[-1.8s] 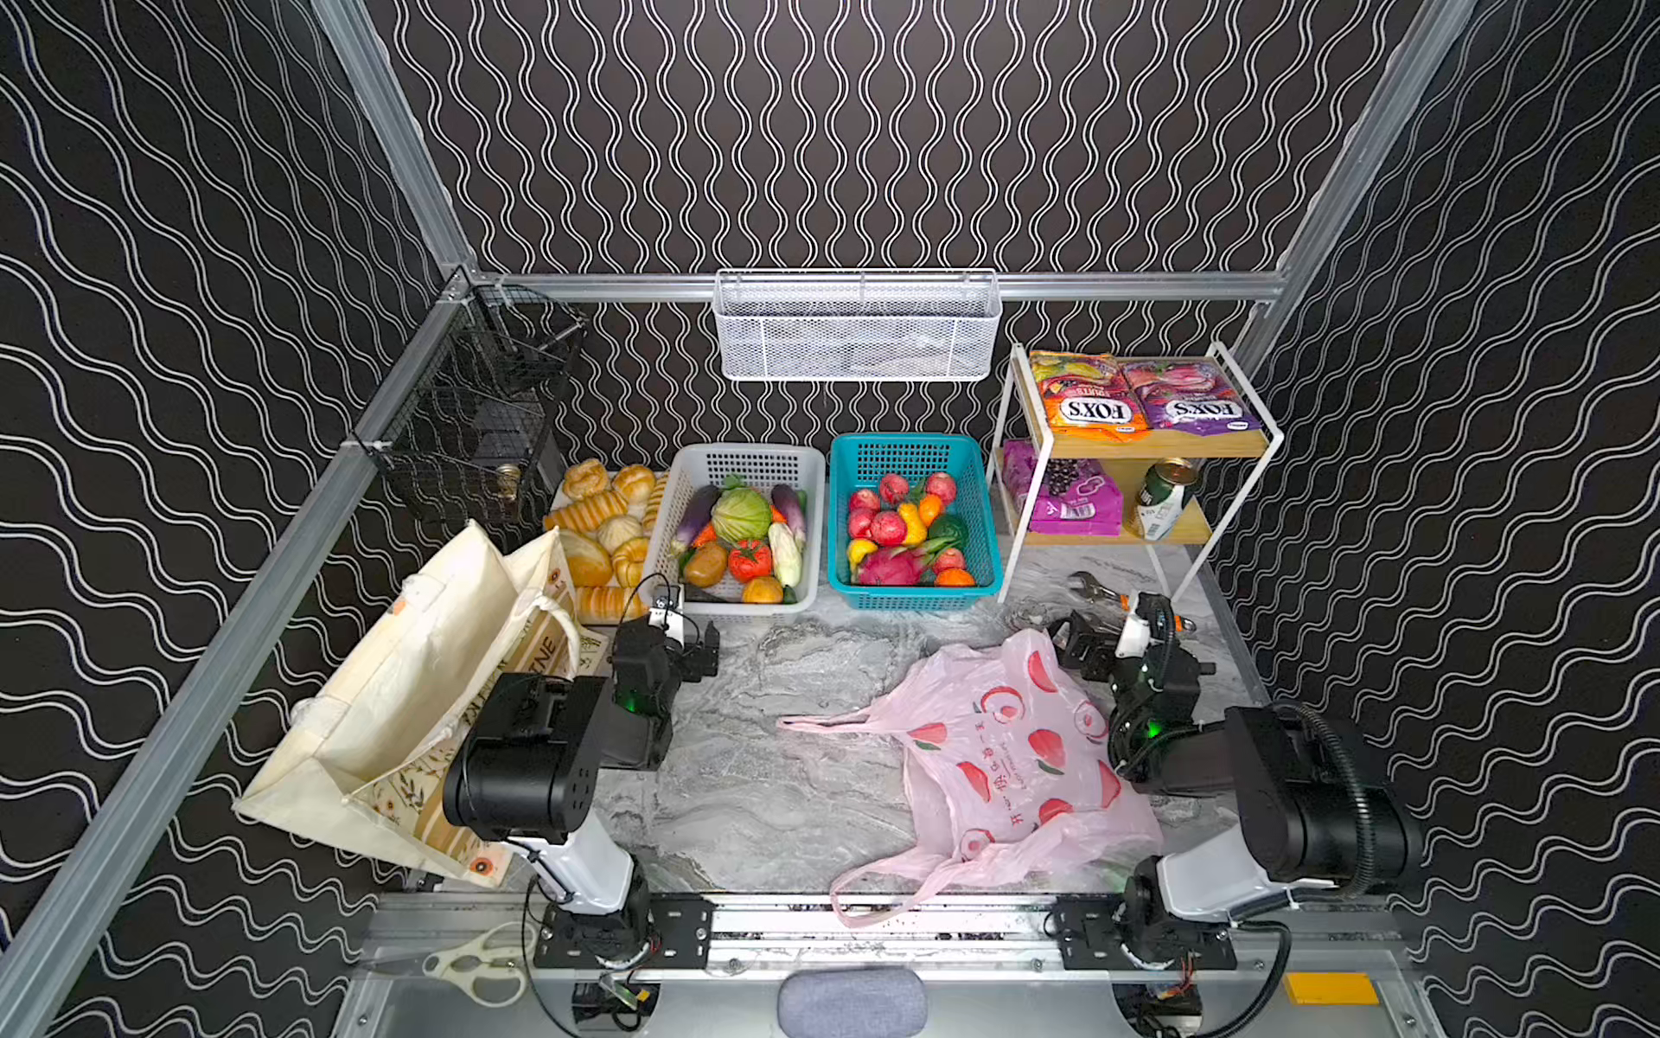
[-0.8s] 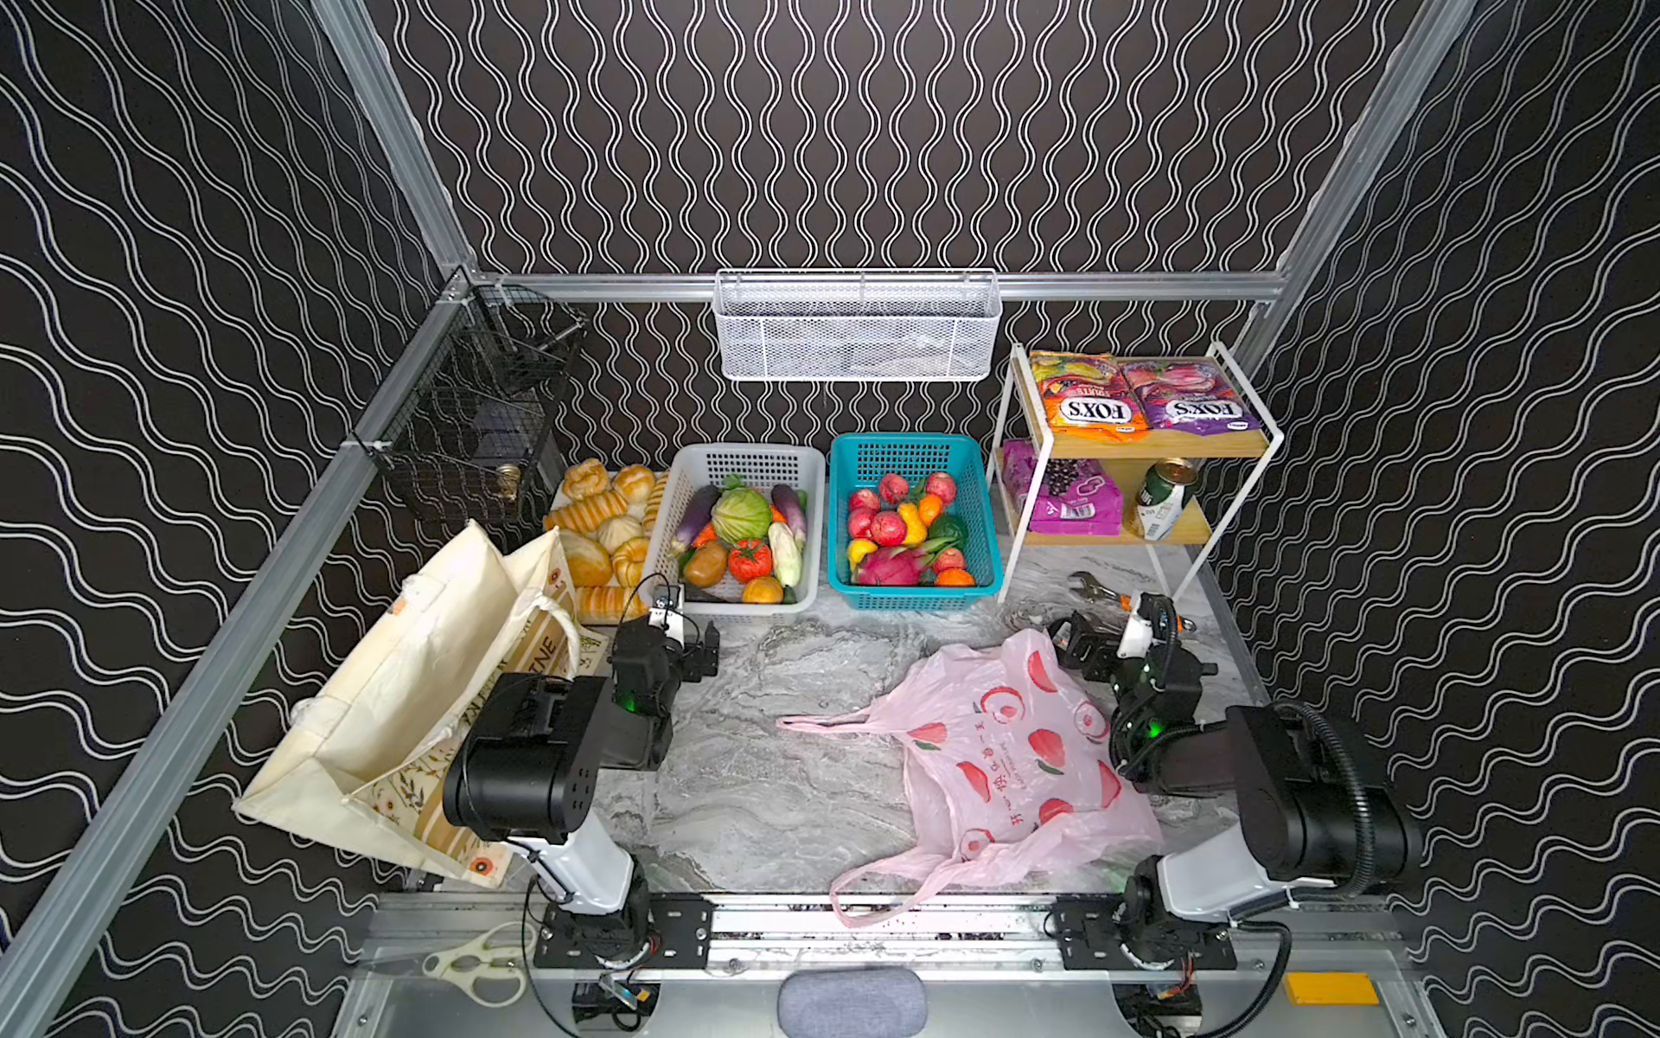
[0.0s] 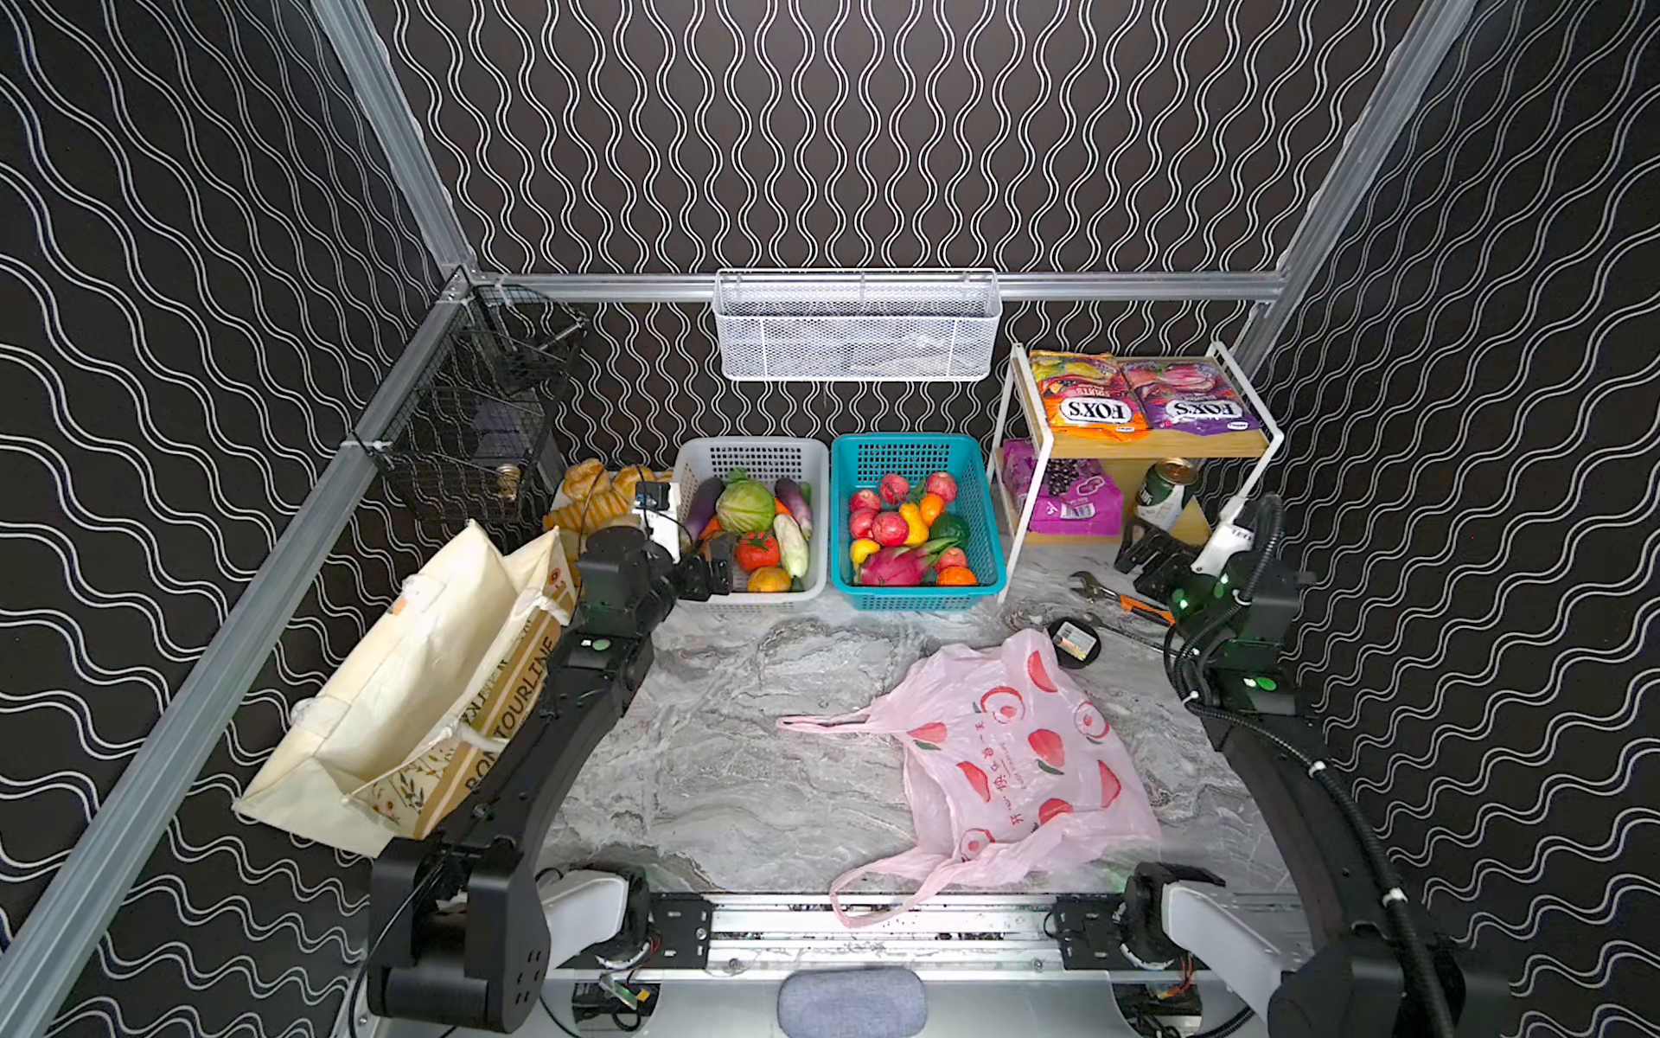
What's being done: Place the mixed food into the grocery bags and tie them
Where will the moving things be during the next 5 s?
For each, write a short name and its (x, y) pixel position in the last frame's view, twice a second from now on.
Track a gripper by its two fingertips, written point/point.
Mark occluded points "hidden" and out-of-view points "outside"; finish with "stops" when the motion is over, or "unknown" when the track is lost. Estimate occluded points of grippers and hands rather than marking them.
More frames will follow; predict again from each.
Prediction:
pink strawberry-print plastic bag: (1001, 771) (1001, 771) (1043, 774) (1095, 776) (1169, 775) stops
robot's left gripper: (668, 531)/(731, 536) (676, 535)/(739, 540) (583, 542)/(664, 535) (441, 590)/(531, 568) (412, 611)/(501, 587) (433, 630)/(518, 605) (483, 640)/(557, 620) (493, 624)/(562, 607) (499, 619)/(582, 616) (486, 632)/(552, 639) (513, 634)/(538, 644)
robot's right gripper: (1134, 520)/(1194, 546) (932, 624)/(973, 630) (875, 712)/(929, 714) (1051, 681)/(1104, 721) (1081, 629)/(1130, 666) (1005, 610)/(1053, 634) (991, 606)/(1039, 629) (990, 602)/(1039, 624) (979, 605)/(1025, 624) stops

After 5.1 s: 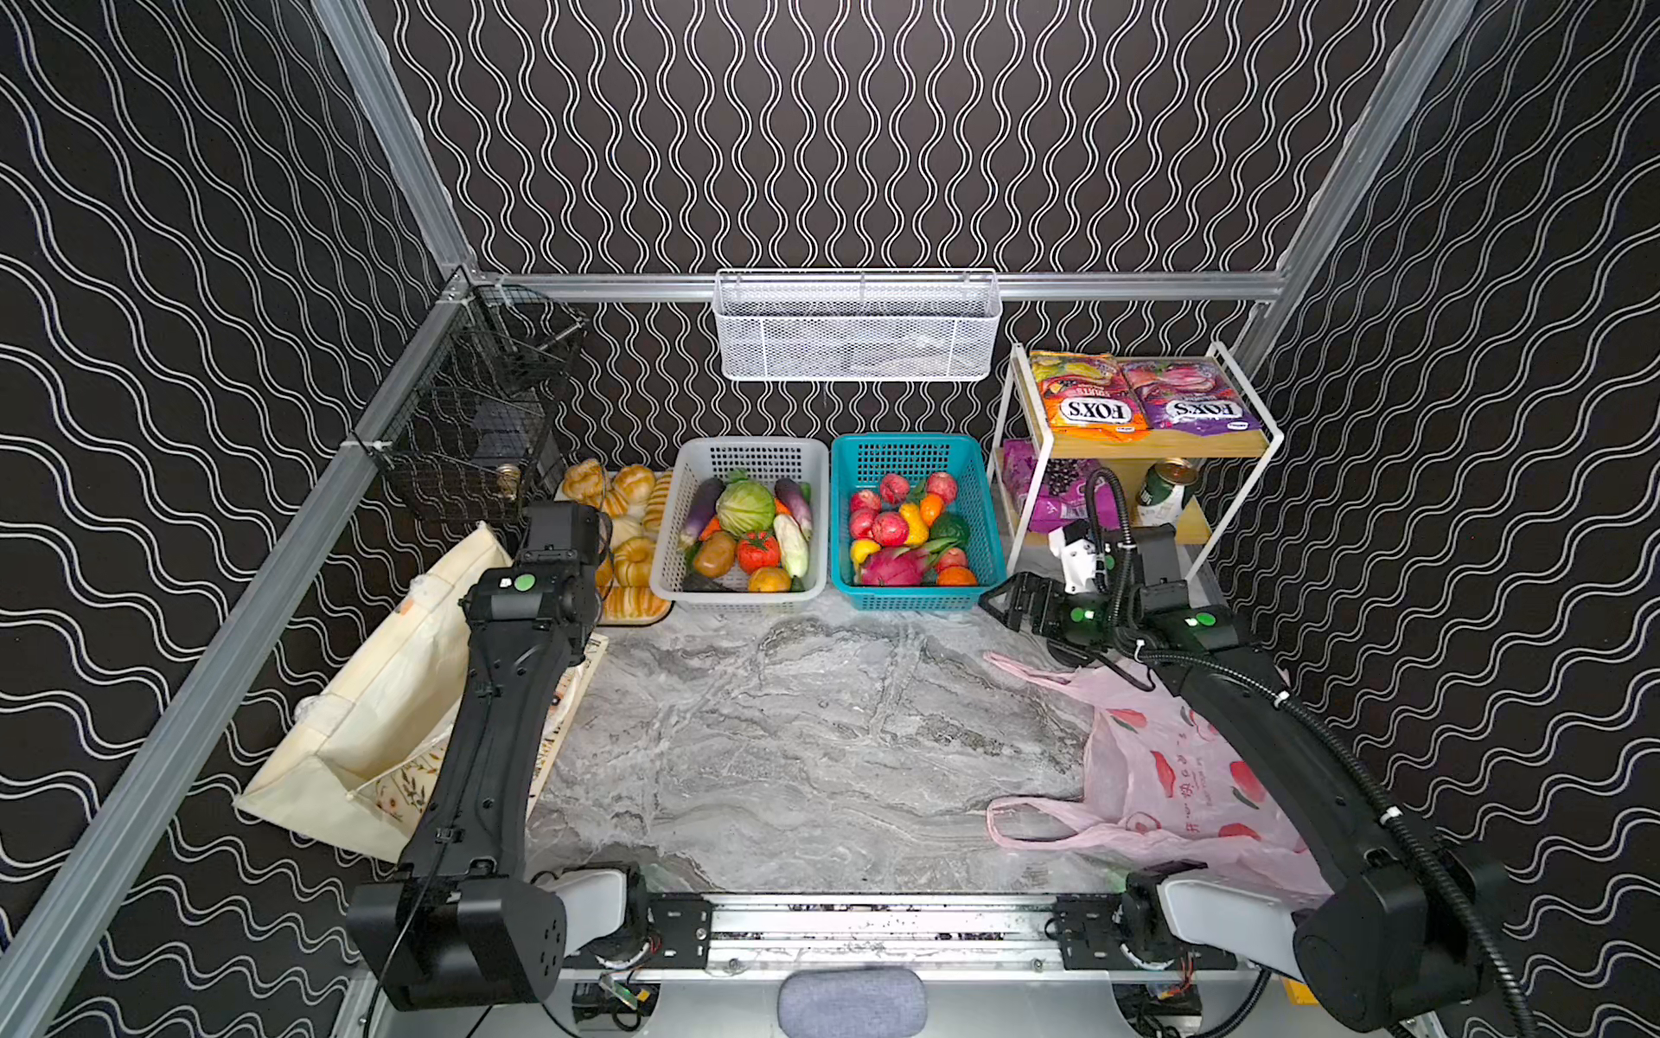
cream canvas tote bag: (425, 714) (508, 702) (616, 706) (763, 732) (882, 701) (870, 691) (896, 673) stops
robot's left gripper: (520, 626)/(530, 630) (583, 608)/(584, 609) (696, 612)/(697, 612) (852, 624)/(853, 624) (890, 569)/(920, 570) (762, 599)/(815, 598) (821, 597)/(823, 597) (803, 600)/(819, 598) (762, 576)/(815, 570) (729, 562)/(799, 573) (728, 551)/(797, 568)
robot's right gripper: (981, 602)/(1029, 617) (989, 589)/(1037, 604) (988, 581)/(1034, 597) (985, 583)/(1023, 604) (968, 596)/(996, 612) (920, 621)/(932, 624) (967, 589)/(968, 589) (970, 566)/(1003, 570) (1139, 524)/(1192, 551) (1162, 532)/(1217, 555) (1155, 515)/(1218, 519)

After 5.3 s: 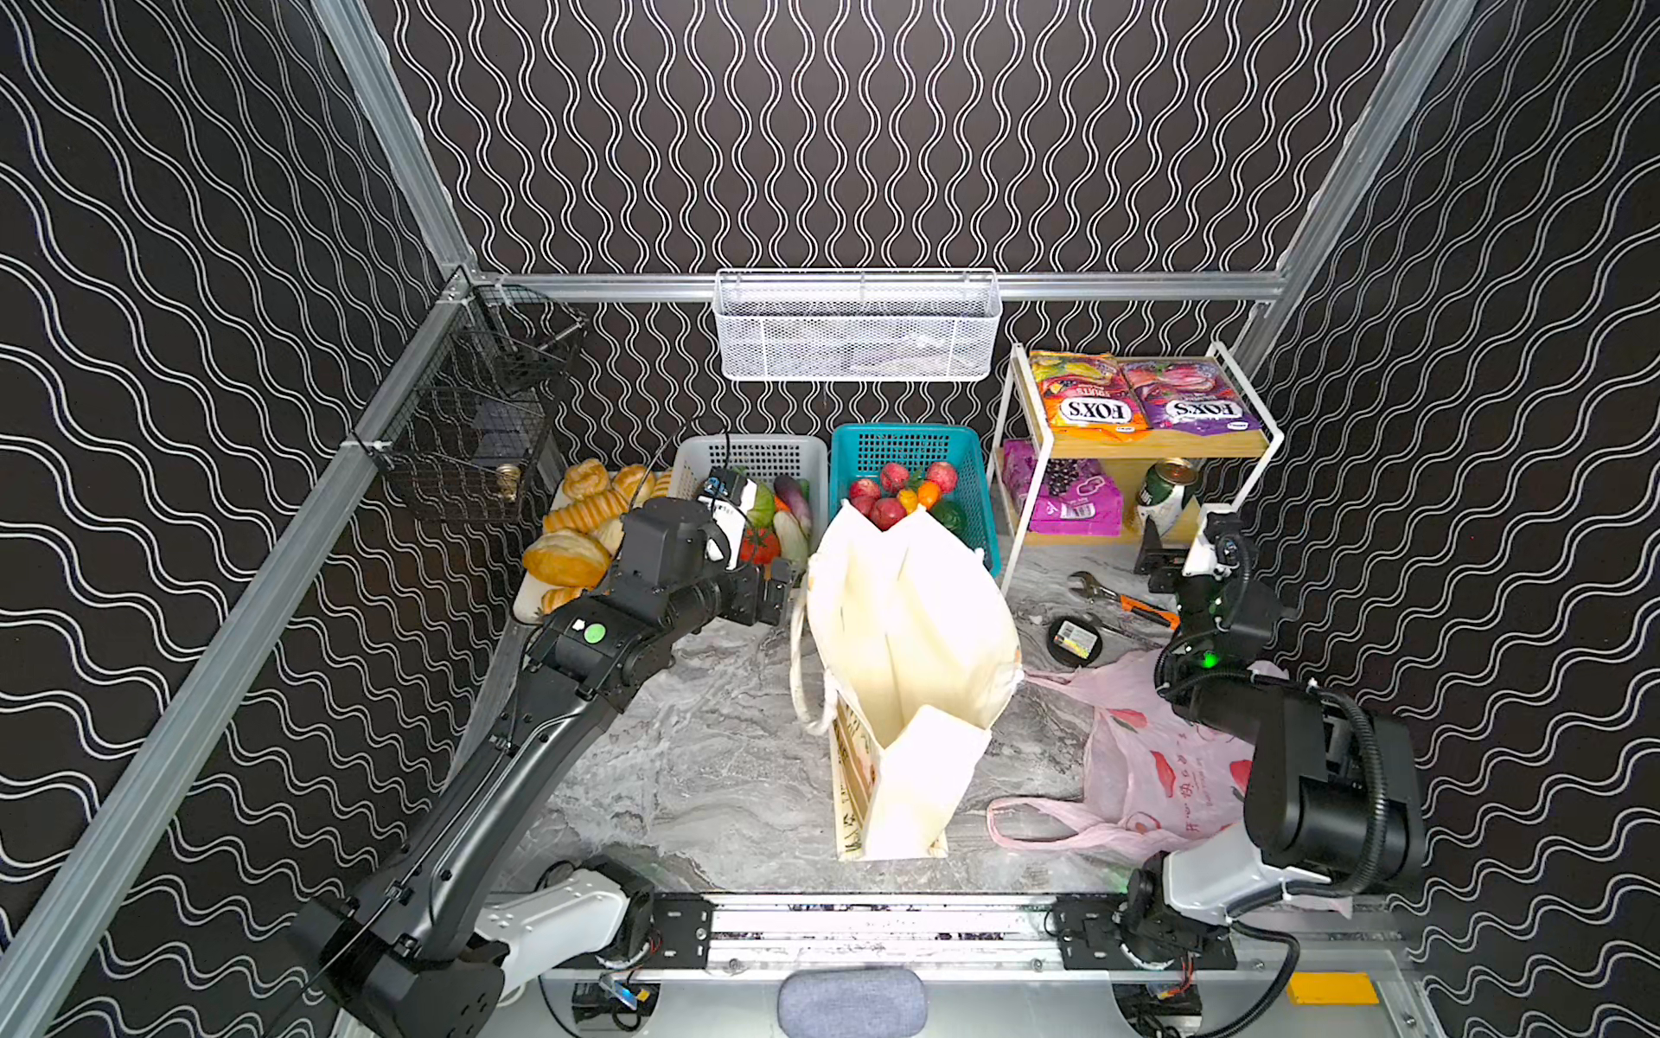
green drink can: (1165, 496) (1165, 496) (1165, 496) (1168, 504) (1163, 520) (1077, 536) (978, 555) (947, 568) (943, 577) (936, 579) (905, 577)
robot's left gripper: (725, 548)/(795, 566) (719, 544)/(790, 561) (715, 533)/(788, 551) (716, 530)/(789, 546) (734, 519)/(802, 535) (851, 513)/(900, 544) (920, 509)/(966, 569) (923, 529)/(960, 584) (930, 552)/(955, 593) (915, 549)/(942, 585) (879, 538)/(916, 568)
robot's right gripper: (1153, 519)/(1219, 518) (1138, 511)/(1199, 506) (1131, 509)/(1188, 505) (1137, 507)/(1174, 505) (1145, 533)/(1190, 529) (1036, 560)/(1070, 529) (952, 598)/(972, 554) (930, 612)/(945, 561) (932, 620)/(944, 567) (932, 638)/(952, 557) (954, 535)/(1008, 527)

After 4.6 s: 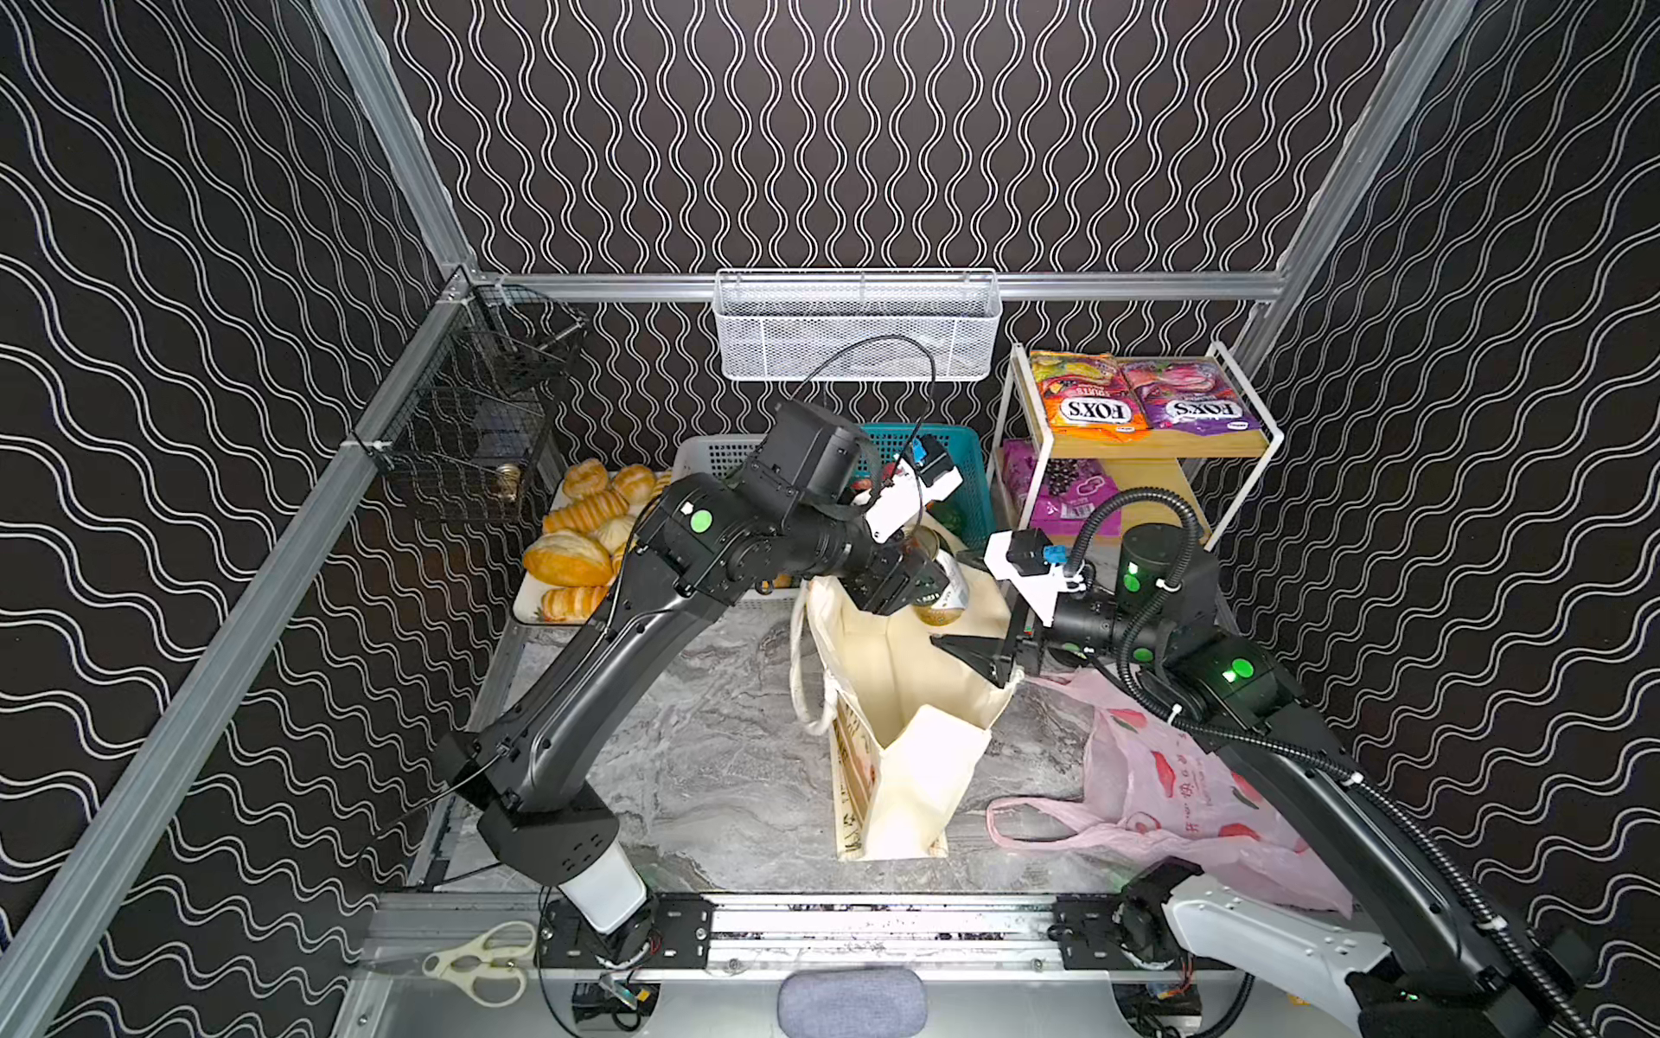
green drink can: (934, 579) (897, 576) (884, 600) (890, 619) (884, 631) stops
robot's left gripper: (911, 543)/(940, 579) (878, 543)/(916, 571) (869, 567)/(908, 590) (873, 595)/(916, 611) (874, 609)/(914, 620) (866, 613)/(904, 622) (868, 604)/(905, 611) (869, 600)/(906, 608) (862, 605)/(909, 616) (858, 598)/(917, 612) (858, 592)/(921, 606)
robot's right gripper: (934, 636)/(957, 558) (958, 554)/(1010, 555) (972, 582)/(980, 584) (972, 584)/(974, 585) (971, 583)/(973, 584) (969, 582)/(972, 583) (969, 583)/(973, 585) (970, 582)/(977, 585) (969, 581)/(982, 586) (966, 580)/(986, 587) (964, 576)/(995, 588)

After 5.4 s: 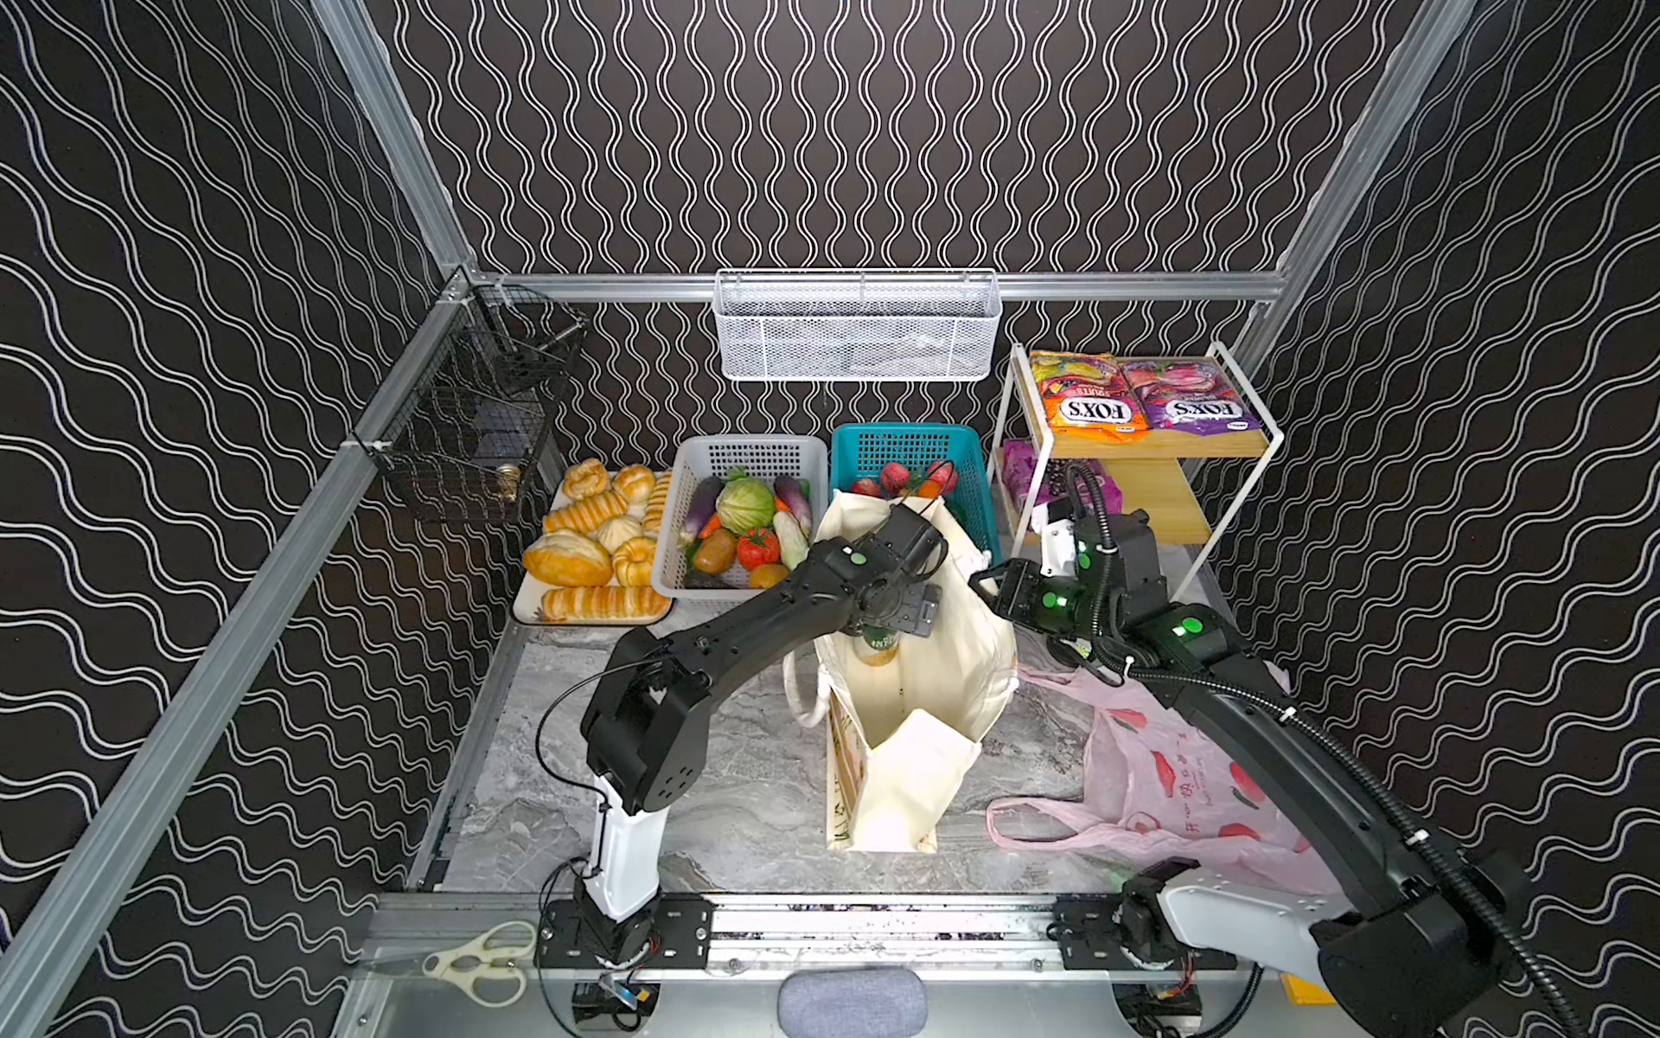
magenta grape snack packet: (1063, 493) (1063, 493) (1063, 493) (1063, 493) (1063, 493) (1063, 493) (1063, 493) (1070, 496) (1076, 498) (1082, 501) (1102, 511)
robot's left gripper: (858, 593)/(920, 609) (859, 595)/(921, 614) (871, 561)/(935, 589) (874, 524)/(941, 559) (787, 498)/(858, 517) (765, 524)/(835, 538) stops
robot's right gripper: (972, 579)/(988, 585) (971, 583)/(981, 587) (962, 567)/(1003, 584) (1083, 525)/(1129, 553) (1145, 537)/(1157, 571) (1140, 490)/(1149, 519) (1105, 495)/(1117, 518) (1141, 513)/(1145, 518) (1136, 497)/(1152, 516) (1115, 500)/(1125, 512) (1142, 523)/(1148, 529)

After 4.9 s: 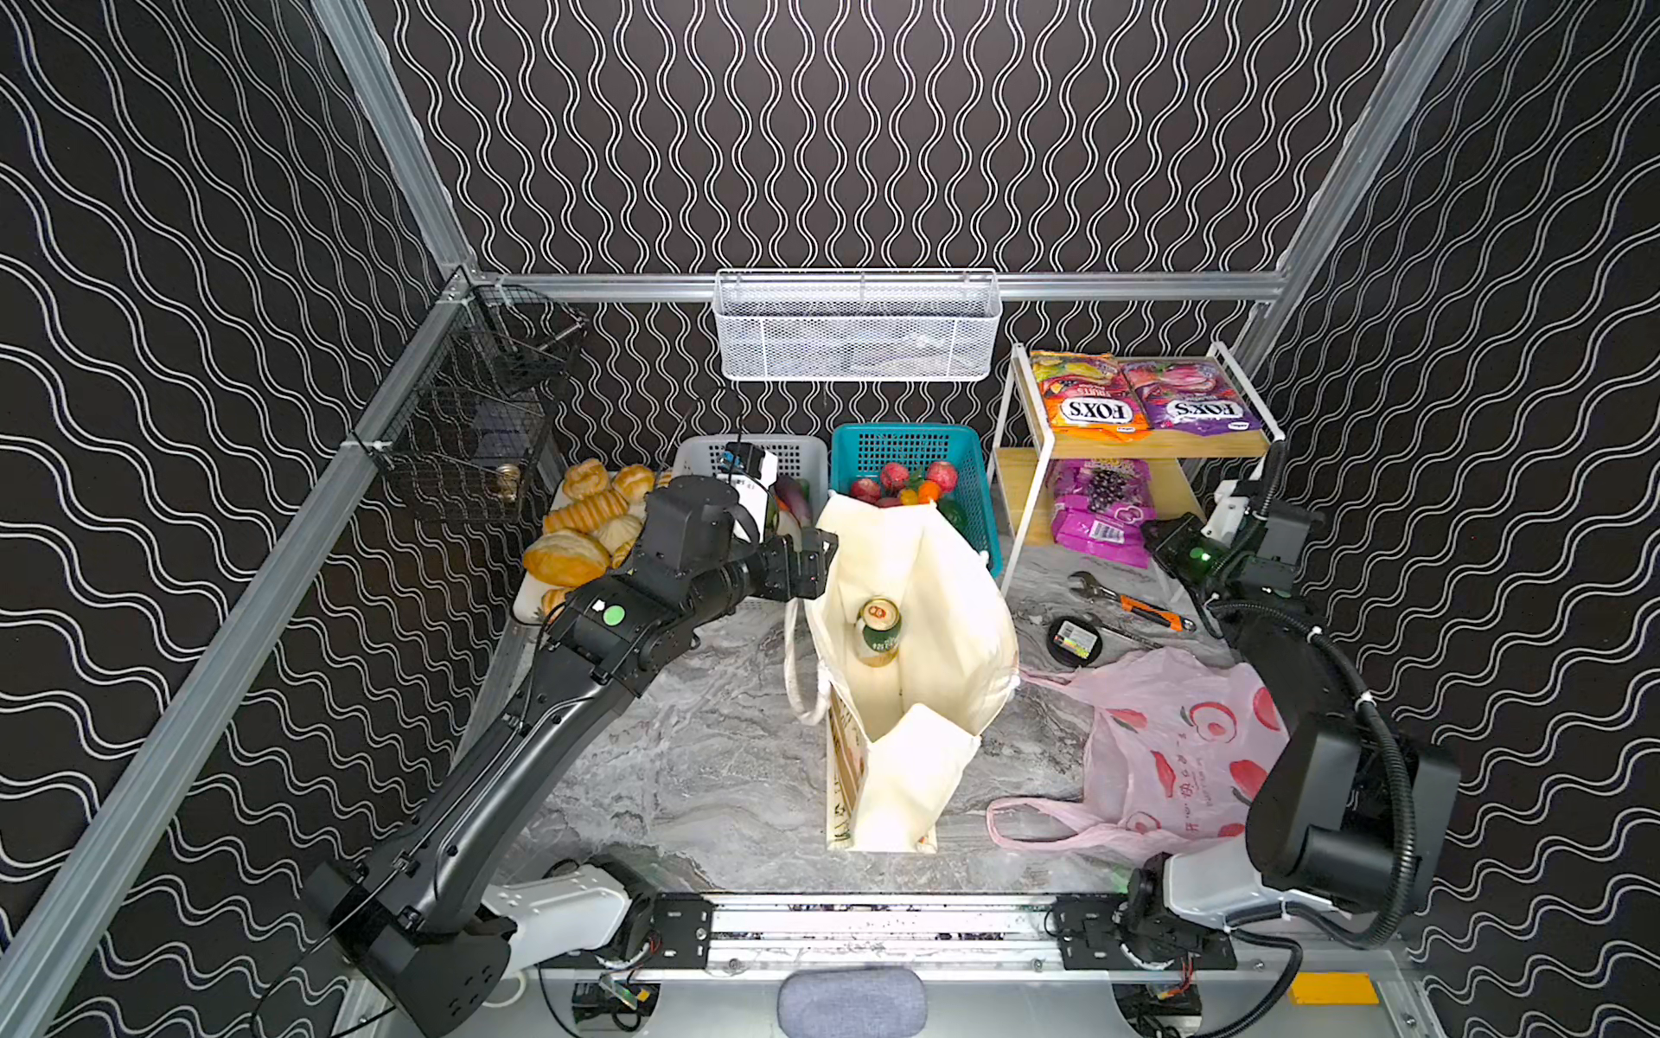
magenta grape snack packet: (1102, 511) (1102, 511) (1110, 524) (1117, 537) (1102, 558) (999, 611) (895, 664) (884, 698) stops
robot's left gripper: (764, 532)/(833, 540) (764, 536)/(834, 542) (763, 542)/(832, 548) (741, 557)/(813, 557) (770, 596)/(825, 595) (800, 601)/(821, 600) (809, 602)/(819, 601) (814, 598)/(814, 598) (811, 597)/(812, 597) (799, 594)/(810, 592) (782, 579)/(815, 577)
robot's right gripper: (1143, 524)/(1145, 526) (1121, 502)/(1145, 526) (1117, 510)/(1127, 522) (1140, 529)/(1142, 531) (1114, 538)/(1116, 540) (944, 586)/(947, 586) (894, 656)/(898, 656) (873, 698)/(880, 698) (866, 647)/(902, 641) (1053, 480)/(1093, 493) (1161, 376)/(1196, 397)

